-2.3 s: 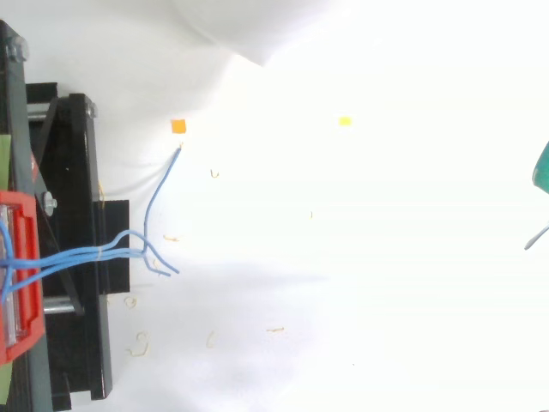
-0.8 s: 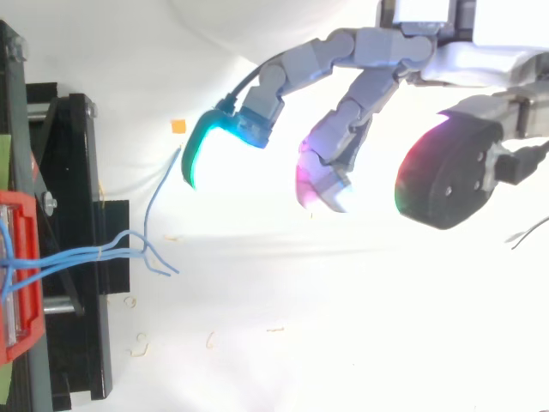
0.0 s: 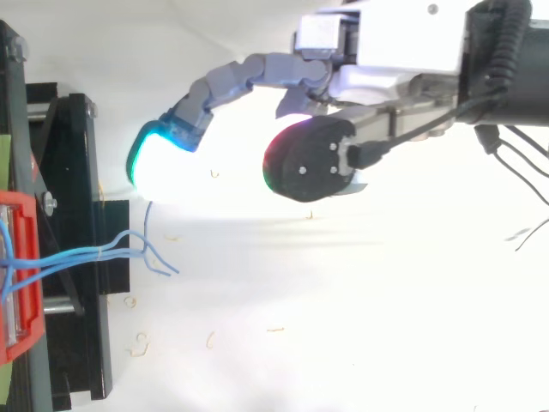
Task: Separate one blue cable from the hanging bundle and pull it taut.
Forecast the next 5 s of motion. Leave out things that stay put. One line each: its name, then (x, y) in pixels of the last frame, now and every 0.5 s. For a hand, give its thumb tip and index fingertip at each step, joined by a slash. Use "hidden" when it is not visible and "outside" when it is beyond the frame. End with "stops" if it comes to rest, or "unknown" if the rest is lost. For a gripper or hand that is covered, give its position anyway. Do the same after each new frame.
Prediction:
blue cable with arched end: (93, 249) (93, 249) (93, 249) (94, 254) (95, 260) (96, 262) (96, 260) (96, 256) (97, 258) (103, 263) (112, 271)
blue cable with short hooked end: (89, 256) (89, 256) (89, 256) (90, 261) (92, 267) (93, 269) (93, 266) (93, 262) (94, 264) (100, 270) (109, 275)
blue cable with long bent end: (120, 251) (120, 251) (120, 251) (121, 258) (123, 267) (124, 270) (124, 267) (124, 261) (125, 263) (128, 270) (133, 276)
robot hand with glowing fingertips: (268, 179)/(144, 189) (226, 181)/(111, 183) (176, 210)/(84, 202) (147, 276)/(82, 253) (143, 301)/(90, 284) (141, 300)/(100, 294) (141, 287)/(108, 291) (137, 270)/(111, 284) (125, 273)/(110, 289) (120, 287)/(115, 298) (127, 297)/(125, 306)

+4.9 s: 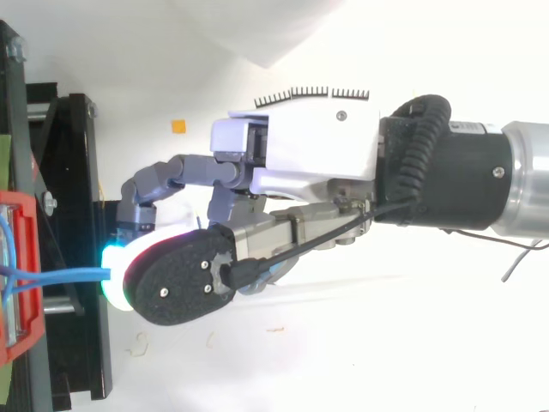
blue cable with long bent end: (132, 276) (134, 280) stops
robot hand with glowing fingertips: (126, 296)/(124, 305) (124, 316)/(126, 312) (120, 323)/(125, 315) (125, 333)/(126, 315) (137, 354)/(127, 315) (126, 330)/(132, 312) (132, 341)/(133, 313) (129, 335)/(134, 314) (130, 336)/(132, 313) (121, 320)/(130, 312) (113, 306)/(129, 310)

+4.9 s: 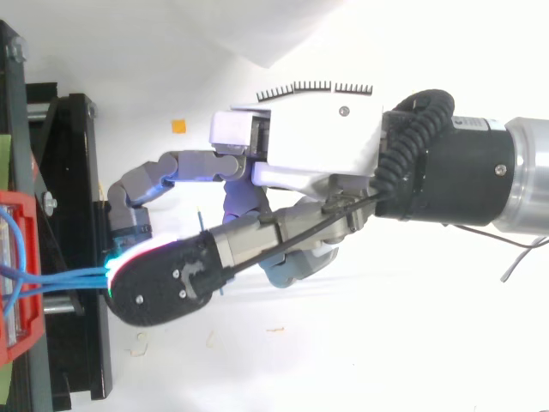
robot hand with glowing fingertips: (111, 300)/(130, 311) (124, 327)/(129, 309) (134, 341)/(126, 307) (128, 333)/(128, 307) (127, 329)/(128, 307) (129, 336)/(127, 307) (124, 331)/(127, 308) (125, 329)/(127, 309) (136, 340)/(125, 307) (118, 311)/(125, 307) (139, 340)/(125, 308)

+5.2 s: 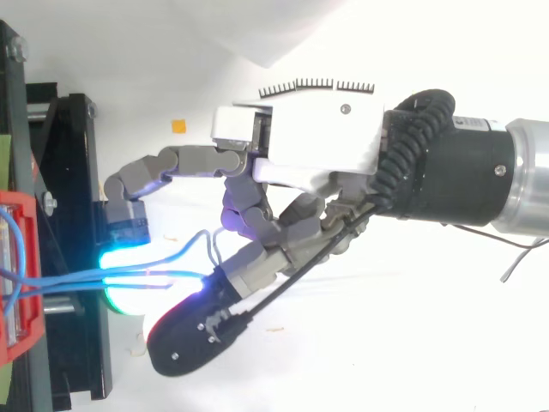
blue cable with long bent end: (140, 286) (136, 284) (138, 290) (137, 302) (136, 313) (137, 314) (137, 314) (137, 315) (136, 317) (130, 297) (127, 284)
robot hand with glowing fingertips: (147, 351)/(125, 308) (111, 288)/(125, 308) (123, 322)/(125, 309) (119, 310)/(125, 309) (116, 299)/(125, 309) (123, 318)/(126, 309) (124, 314)/(127, 309) (124, 314)/(128, 309) (144, 341)/(129, 309) (136, 329)/(130, 311) (125, 319)/(130, 312)

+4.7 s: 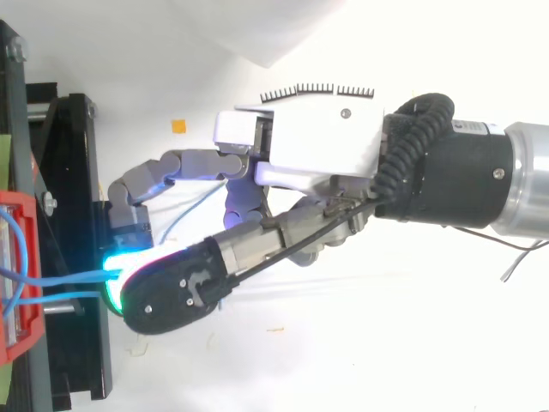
blue cable with arched end: (118, 273) (118, 271) (118, 272) (121, 276) (122, 278) (121, 275) (118, 270) (118, 271) (118, 270) (119, 266) (120, 254)
robot hand with glowing fingertips: (122, 310)/(130, 312) (127, 324)/(130, 312) (123, 306)/(131, 312) (118, 307)/(133, 313) (121, 313)/(134, 313) (120, 304)/(133, 314) (117, 290)/(133, 316) (122, 314)/(133, 315) (156, 358)/(134, 316) (124, 304)/(137, 310) (141, 314)/(150, 288)

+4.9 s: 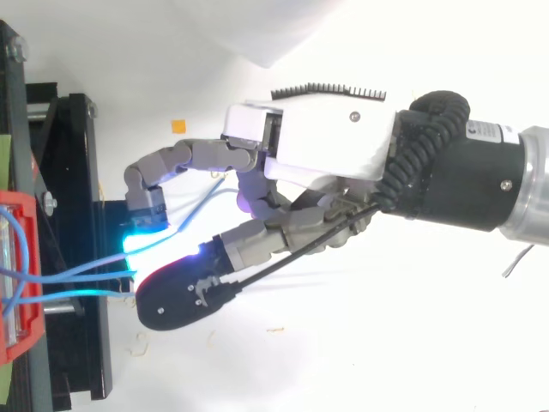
blue cable with arched end: (121, 256) (118, 248) (119, 250) (118, 251) (115, 246) (112, 240) (117, 232) (114, 228) (120, 221) (127, 207) (128, 199)
blue cable with short hooked end: (124, 275) (123, 272) (122, 282) (115, 301) (89, 298) (71, 295) (81, 295) (78, 295) (81, 304) (90, 316) (96, 320)
robot hand with glowing fingertips: (135, 307)/(150, 288) (166, 342)/(152, 289) (118, 270)/(151, 292) (125, 307)/(143, 294) (108, 288)/(140, 282) (98, 275)/(138, 271) (113, 286)/(142, 267) (96, 275)/(141, 260) (102, 278)/(142, 253) (121, 285)/(147, 245) (129, 280)/(152, 237)

